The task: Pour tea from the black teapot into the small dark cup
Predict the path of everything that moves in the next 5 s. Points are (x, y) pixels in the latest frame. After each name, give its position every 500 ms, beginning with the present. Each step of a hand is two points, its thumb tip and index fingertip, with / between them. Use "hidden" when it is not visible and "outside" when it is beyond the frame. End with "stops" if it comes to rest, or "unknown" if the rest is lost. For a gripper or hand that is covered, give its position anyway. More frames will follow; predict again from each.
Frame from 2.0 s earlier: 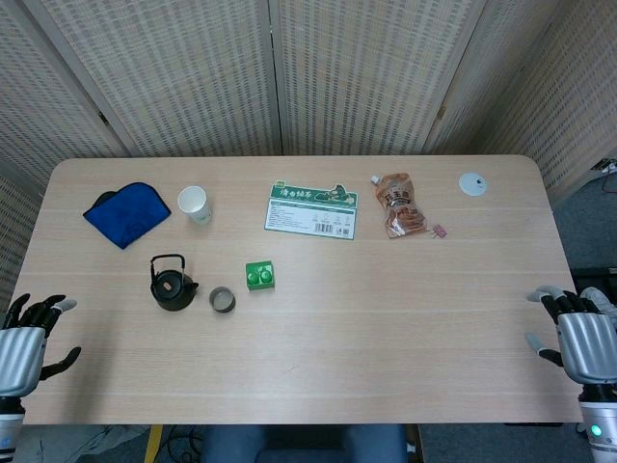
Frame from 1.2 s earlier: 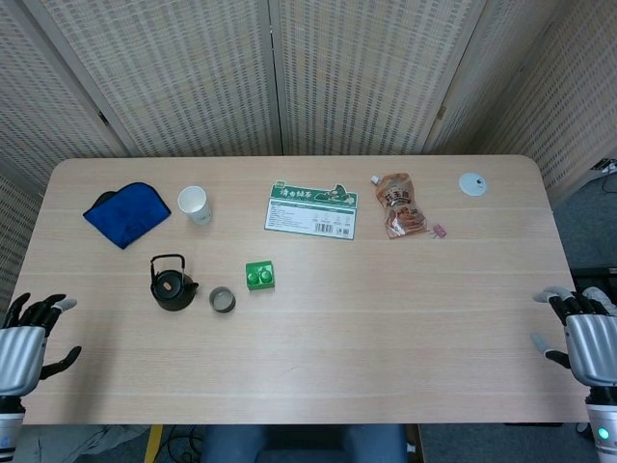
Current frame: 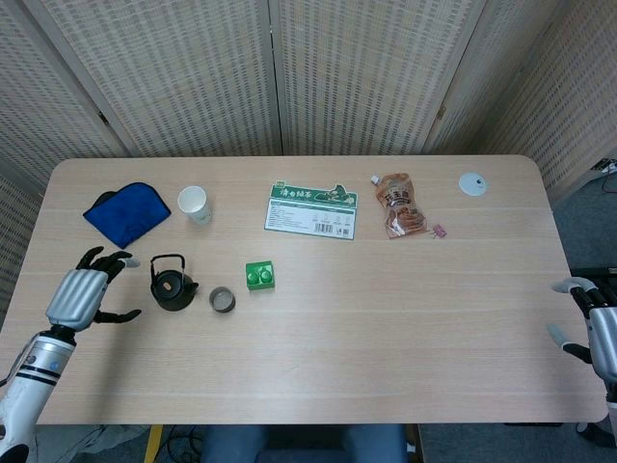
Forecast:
left robot hand: (140, 312)/(139, 263) (164, 273)/(150, 245) (174, 261)/(157, 245) (184, 258)/(165, 250) (189, 260)/(169, 258) (188, 264)/(169, 264) (185, 274)/(166, 269) (180, 294)/(162, 279) (168, 313)/(174, 268) (164, 320)/(179, 269) (162, 313)/(174, 262)
right robot hand: (550, 326)/(552, 287) (550, 327)/(553, 287) (551, 328)/(555, 288) (553, 328)/(556, 288) (552, 327)/(555, 288) (551, 327)/(554, 288) (551, 328)/(554, 288) (551, 329)/(556, 289) (565, 318)/(570, 276) (567, 315)/(573, 274) (562, 321)/(567, 280)

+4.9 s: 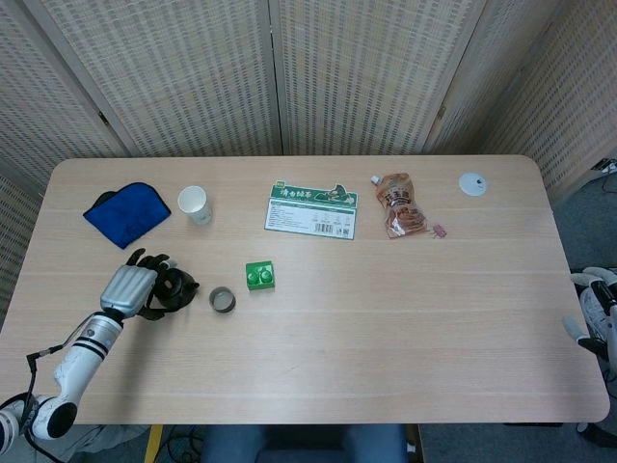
left robot hand: (163, 314)/(175, 263) (157, 306)/(167, 256) (155, 316)/(170, 272) (155, 321)/(168, 281) (160, 324)/(170, 287) (166, 326)/(173, 292) (165, 324)/(171, 294) (161, 321)/(167, 293) (161, 324)/(165, 295) (161, 328)/(163, 298) (161, 332)/(161, 304)
right robot hand: (564, 318)/(570, 278) (554, 330)/(559, 290) (549, 335)/(550, 294) (554, 334)/(556, 293) (557, 333)/(560, 292) (563, 331)/(568, 291) stops

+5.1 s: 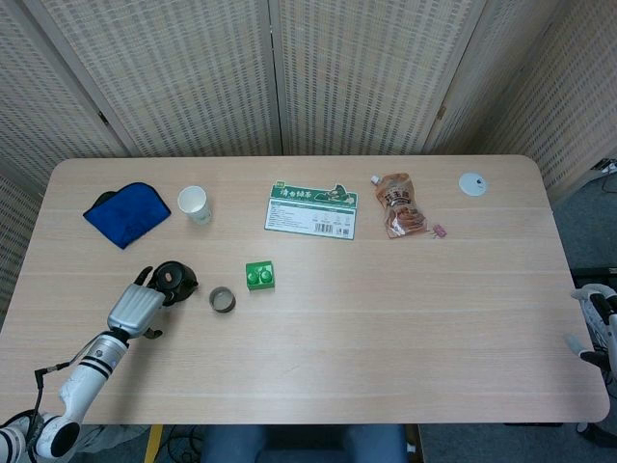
black teapot: (174, 283) (174, 286) (173, 288) (172, 296) (159, 288) (152, 283) (155, 282) (167, 286) (176, 290) (181, 291) (190, 291)
left robot hand: (161, 333)/(161, 305) (166, 335)/(160, 317) (180, 327)/(156, 315) (188, 301)/(149, 304) (177, 275)/(138, 291) (169, 267)/(131, 286) (171, 267)/(134, 285) (183, 273)/(146, 290) (195, 279)/(158, 293) (204, 282)/(168, 294) (215, 283)/(179, 294)
right robot hand: (565, 336)/(571, 294) (567, 335)/(573, 293) (568, 334)/(575, 291) (567, 332)/(574, 290) (568, 333)/(575, 291) (569, 336)/(577, 293) (571, 337)/(579, 294) (574, 338)/(582, 295) (576, 339)/(584, 296) (578, 340)/(586, 296) (587, 338)/(597, 294)

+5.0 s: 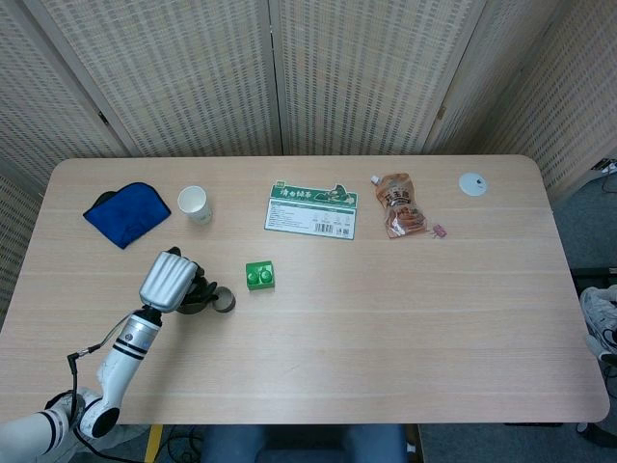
black teapot: (190, 291) (190, 289) (189, 285) (188, 282) stops

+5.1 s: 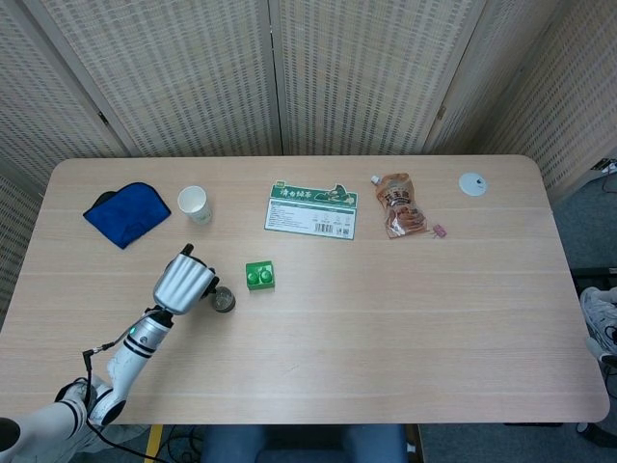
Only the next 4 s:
black teapot: (187, 278) (196, 281) (184, 280) (171, 282) (167, 287) (167, 290) (165, 292) stops
left robot hand: (218, 279)/(186, 291) (213, 271)/(182, 284) (196, 261)/(162, 278) (185, 263)/(151, 281) (185, 272)/(151, 288) (186, 278)/(152, 293) (188, 281)/(157, 291) (185, 281)/(171, 271) (165, 296)/(150, 277)
right robot hand: (587, 339)/(598, 295) (585, 339)/(596, 294) (581, 336)/(591, 293) (578, 336)/(586, 292) (576, 336)/(584, 292) (575, 336)/(582, 292) (575, 336)/(582, 292) (573, 335)/(581, 293) (552, 338)/(556, 297)

